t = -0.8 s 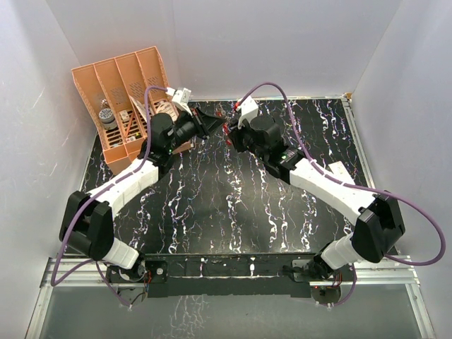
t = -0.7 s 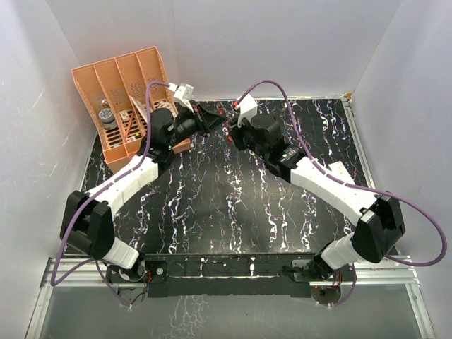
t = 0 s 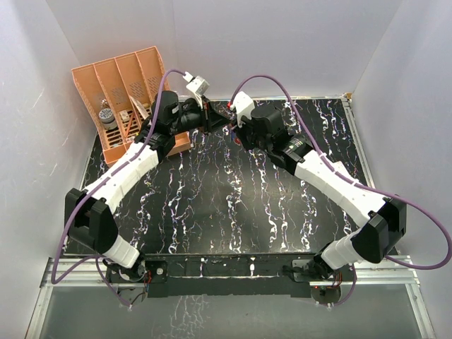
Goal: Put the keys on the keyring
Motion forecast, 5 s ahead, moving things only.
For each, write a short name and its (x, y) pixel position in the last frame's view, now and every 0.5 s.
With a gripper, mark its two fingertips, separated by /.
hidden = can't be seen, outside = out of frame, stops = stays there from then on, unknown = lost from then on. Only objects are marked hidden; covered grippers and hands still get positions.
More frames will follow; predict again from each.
red keyring with keys: (234, 132) (235, 136) (235, 136) (234, 136) (234, 133) (233, 128) (232, 129) (232, 134) (228, 154) (227, 174) (228, 168)
robot's left gripper: (231, 121)/(231, 121) (234, 127)/(234, 127) (233, 130)/(234, 130) (235, 130)/(236, 130) (228, 127)/(233, 130) (202, 111)/(215, 116) (196, 121)/(211, 125) (188, 124)/(204, 126) (184, 129)/(199, 130) (183, 132)/(198, 133) (185, 133)/(199, 133)
robot's right gripper: (237, 134)/(240, 132) (238, 141)/(241, 139) (237, 140)/(240, 138) (237, 136)/(239, 134) (237, 132)/(239, 130) (237, 127)/(239, 124) (240, 129)/(242, 127) (240, 138)/(242, 135) (234, 156)/(236, 154) (229, 170)/(231, 169) (231, 160)/(233, 160)

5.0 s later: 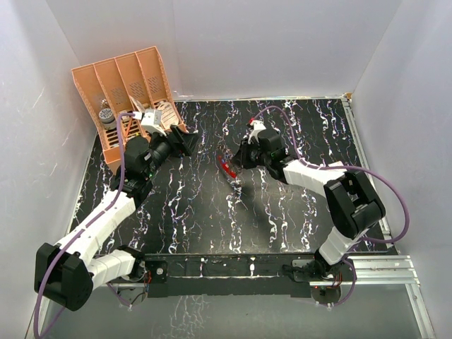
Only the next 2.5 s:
robot's left gripper: (185, 133)/(199, 133) (186, 132)/(200, 133) (186, 132)/(200, 132) (169, 130)/(190, 123) (164, 130)/(186, 122) (163, 130)/(185, 122)
robot's right gripper: (231, 160)/(233, 160) (235, 161)/(239, 162) (241, 160)/(249, 161) (266, 131)/(291, 136) (287, 133)/(311, 143) (287, 132)/(311, 142)

